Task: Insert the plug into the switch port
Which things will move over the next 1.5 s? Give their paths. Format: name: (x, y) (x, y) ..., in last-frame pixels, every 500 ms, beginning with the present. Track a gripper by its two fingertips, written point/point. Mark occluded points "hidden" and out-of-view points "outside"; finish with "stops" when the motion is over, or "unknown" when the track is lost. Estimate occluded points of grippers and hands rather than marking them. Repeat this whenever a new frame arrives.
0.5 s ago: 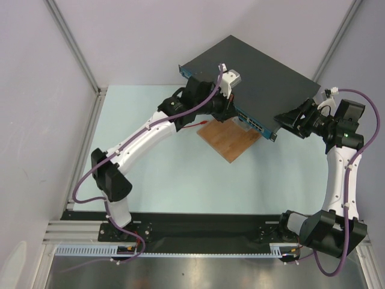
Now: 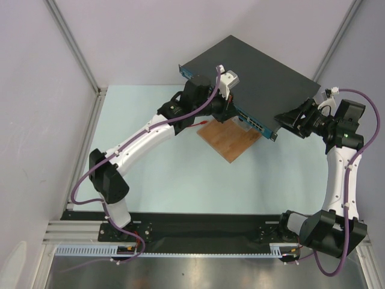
robot's left gripper: (239, 113)/(239, 113) (234, 113)/(236, 115) (186, 89)/(203, 98) (148, 104)/(167, 106)
robot's right gripper: (275, 117)/(281, 124) (275, 118)/(281, 124) (274, 118)/(283, 125) (295, 119)/(309, 124)

